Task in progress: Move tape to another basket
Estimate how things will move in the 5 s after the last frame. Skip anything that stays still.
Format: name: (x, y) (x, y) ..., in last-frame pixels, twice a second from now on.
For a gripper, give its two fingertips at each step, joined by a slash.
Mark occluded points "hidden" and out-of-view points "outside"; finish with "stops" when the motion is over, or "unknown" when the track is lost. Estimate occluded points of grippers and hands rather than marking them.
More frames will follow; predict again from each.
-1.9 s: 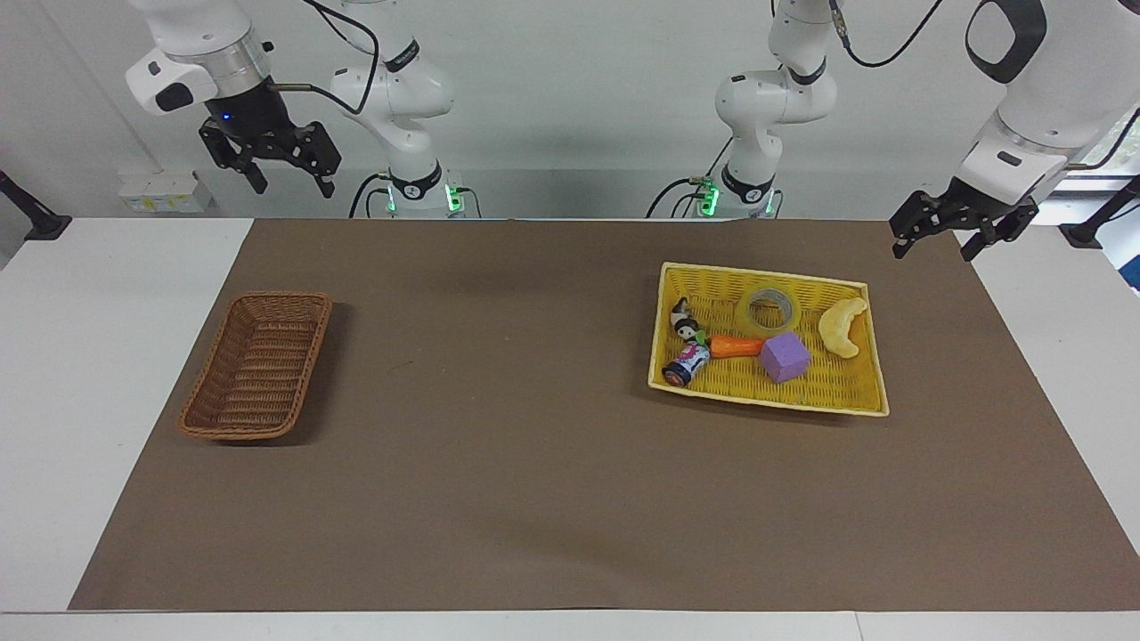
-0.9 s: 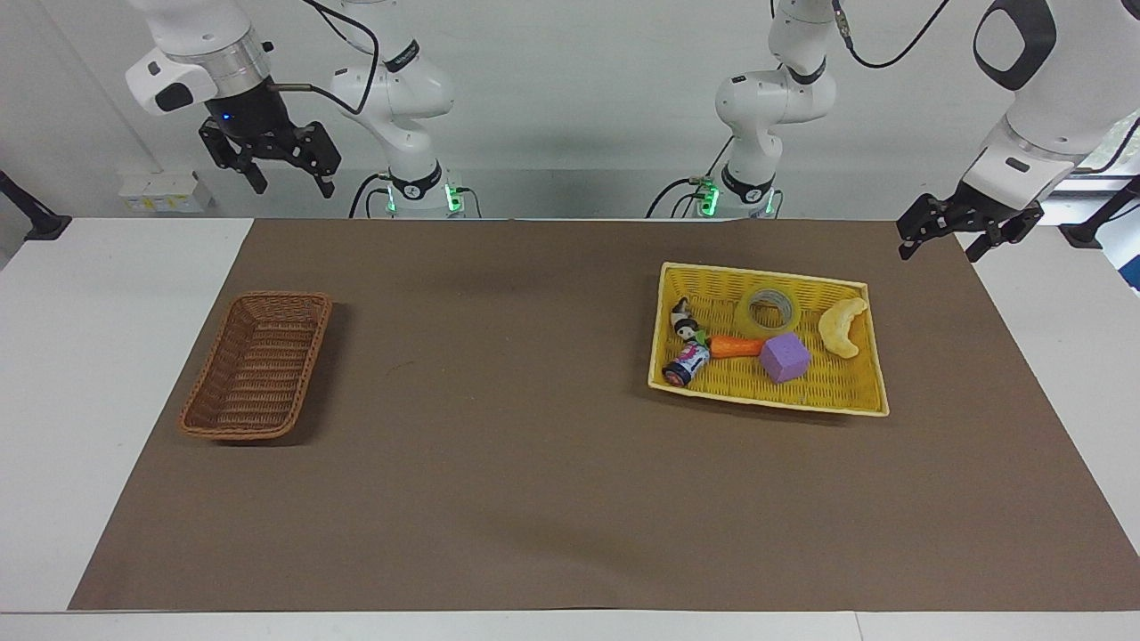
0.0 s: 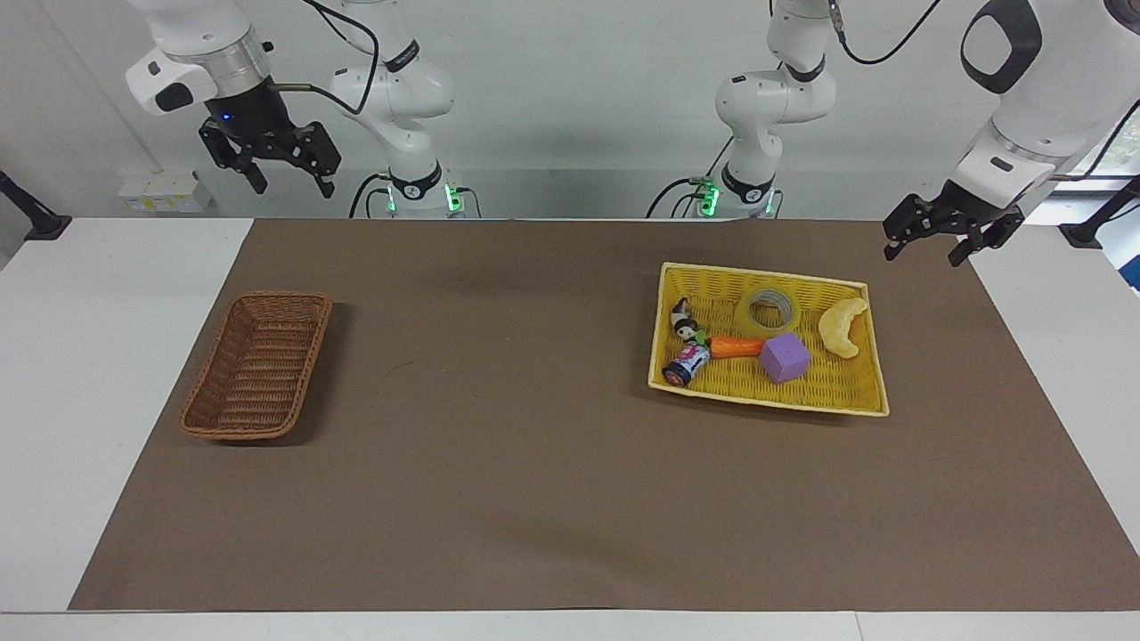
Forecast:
yellow tape roll: (768, 312) (768, 312) (768, 312) (768, 312) (768, 310) (776, 305) (832, 279) (831, 273) (814, 270) (728, 270) (605, 273)
robot's left gripper: (887, 257)/(942, 269) (858, 278)/(906, 291) (812, 303)/(856, 315) (768, 316)/(808, 325) (781, 316)/(791, 318) (807, 305)/(817, 307) (848, 287)/(860, 288) (873, 277)/(885, 276) (806, 276)/(818, 275) (689, 271)/(701, 271) (623, 284)/(634, 285)
robot's right gripper: (265, 189)/(327, 192) (265, 189)/(327, 192) (265, 189)/(327, 192) (265, 189)/(327, 192) (265, 189)/(327, 192) (265, 189)/(327, 192) (265, 189)/(327, 192) (267, 189)/(330, 192) (296, 200)/(361, 200) (351, 255)/(412, 247) (437, 274)/(492, 258)

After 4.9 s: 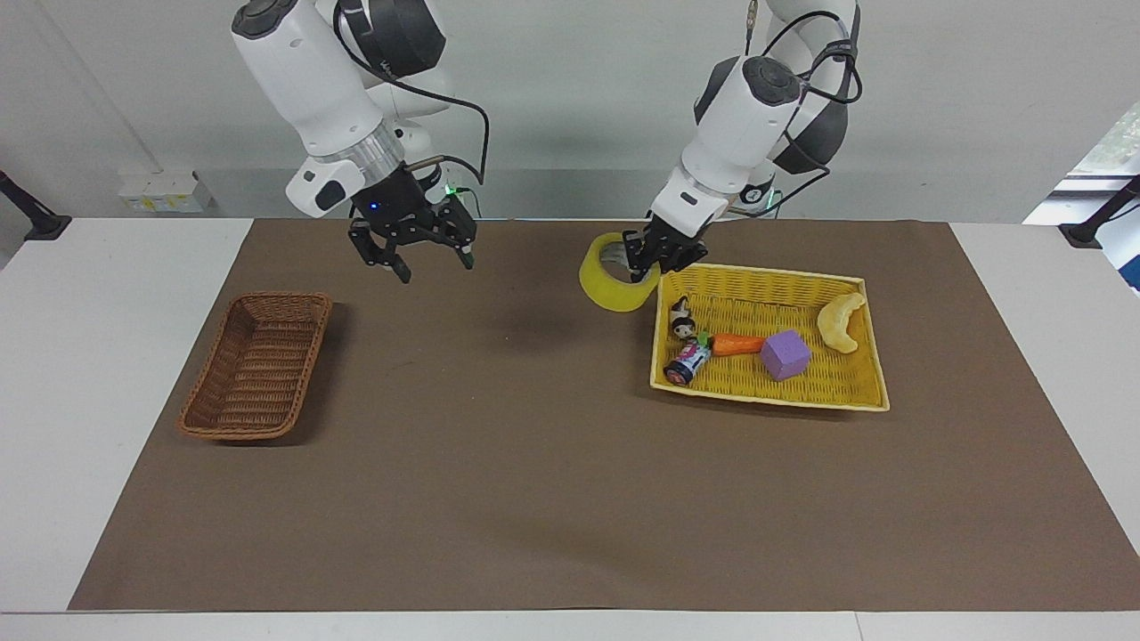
yellow tape roll: (618, 271) (562, 282) (552, 286) (530, 276) (520, 274) (509, 277) (445, 300) (310, 332) (265, 348) (269, 356) (266, 359)
robot's left gripper: (636, 284)/(647, 285) (574, 292)/(586, 293) (562, 298)/(573, 300) (539, 282)/(550, 285) (535, 277)/(557, 282) (565, 255)/(610, 264) (644, 288)/(686, 284) (741, 300)/(791, 298) (827, 281)/(886, 284) (854, 254)/(915, 256) (862, 253)/(923, 255)
robot's right gripper: (415, 277)/(472, 263) (495, 280)/(545, 256) (491, 290)/(536, 262) (495, 290)/(533, 266) (509, 287)/(513, 284) (484, 298)/(484, 298) (368, 329)/(368, 329) (253, 336)/(253, 336) (265, 363)/(265, 363) (257, 364)/(273, 361) (225, 362)/(267, 359)

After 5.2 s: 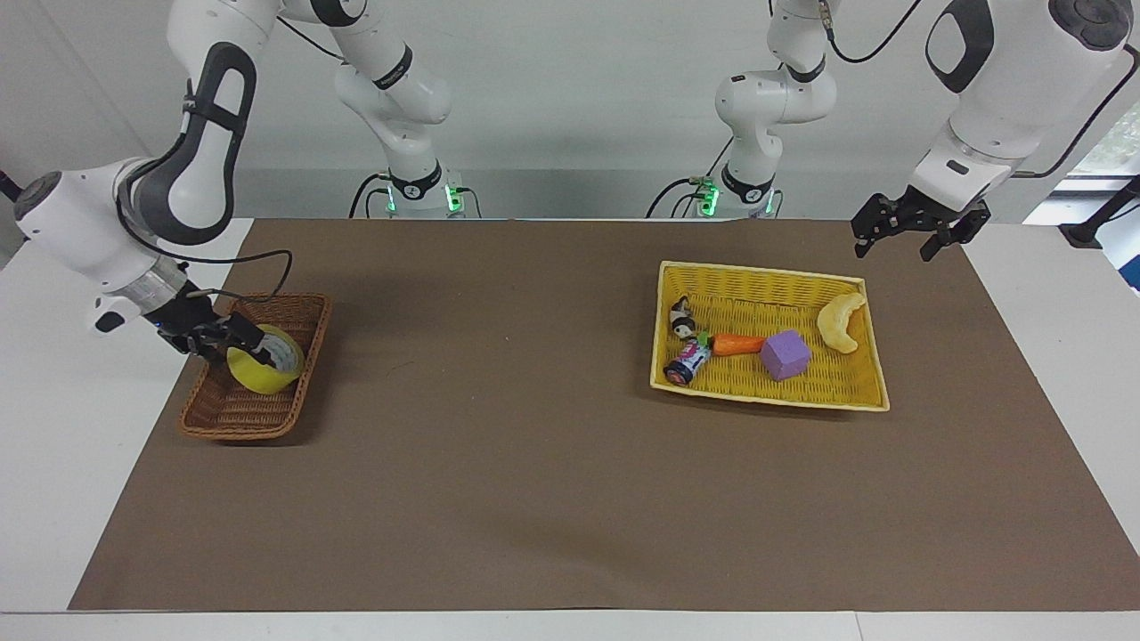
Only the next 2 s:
yellow tape roll: (265, 360) (244, 392) stops
robot's right gripper: (224, 353)/(272, 353) (273, 322)/(329, 329) (285, 247)/(343, 257) (271, 192)/(332, 202) (281, 190)/(342, 198)

